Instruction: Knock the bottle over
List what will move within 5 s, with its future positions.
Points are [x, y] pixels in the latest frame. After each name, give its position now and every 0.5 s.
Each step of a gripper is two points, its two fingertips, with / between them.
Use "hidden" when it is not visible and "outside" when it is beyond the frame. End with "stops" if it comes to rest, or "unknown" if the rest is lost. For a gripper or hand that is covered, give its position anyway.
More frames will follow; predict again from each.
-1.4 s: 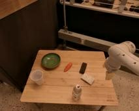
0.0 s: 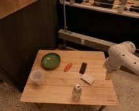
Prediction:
robot's right gripper: [107, 79]/[103, 66] [104, 78]/[101, 70] [98, 78]/[96, 73] [94, 81]/[92, 77] [92, 86]/[90, 81] [92, 92]/[90, 87] [94, 97]/[91, 92] [96, 102]/[93, 96] [95, 103]/[93, 97] [91, 103]/[89, 98] [75, 100]/[72, 95]

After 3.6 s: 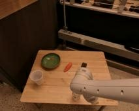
robot's right gripper: [96, 103]/[94, 97] [96, 102]/[94, 97] [88, 104]/[86, 98] [72, 97]/[69, 92] [68, 85]/[67, 83] [71, 83]/[71, 82] [72, 83]/[71, 83] [73, 84]/[72, 84] [74, 85]/[74, 84] [76, 86]/[76, 85] [78, 87]/[77, 86]

